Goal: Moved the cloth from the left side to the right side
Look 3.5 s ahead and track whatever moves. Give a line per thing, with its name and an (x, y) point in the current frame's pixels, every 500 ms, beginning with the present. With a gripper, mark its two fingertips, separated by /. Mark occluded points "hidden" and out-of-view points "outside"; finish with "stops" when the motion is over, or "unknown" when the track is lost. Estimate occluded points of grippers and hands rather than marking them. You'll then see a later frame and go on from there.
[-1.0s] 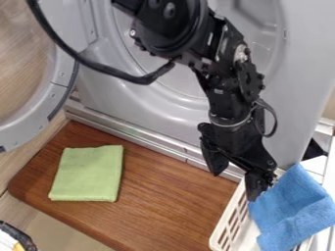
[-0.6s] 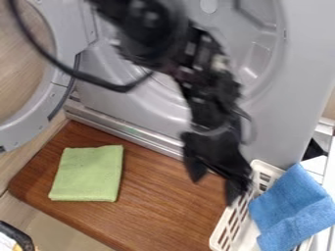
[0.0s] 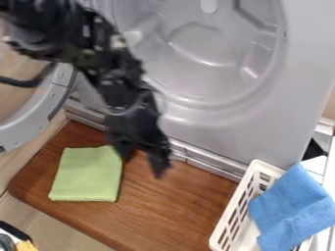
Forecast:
folded green cloth: (88, 174) (88, 174) (88, 174) (90, 173) (99, 171) (124, 175) (158, 183) (192, 191)
black robot gripper: (126, 160)/(159, 177) (84, 161)/(114, 172) (77, 170)/(106, 179) (73, 177)/(102, 183) (84, 174)/(113, 181) (109, 177)/(138, 186) (144, 182)/(172, 195) (179, 188)/(207, 204)

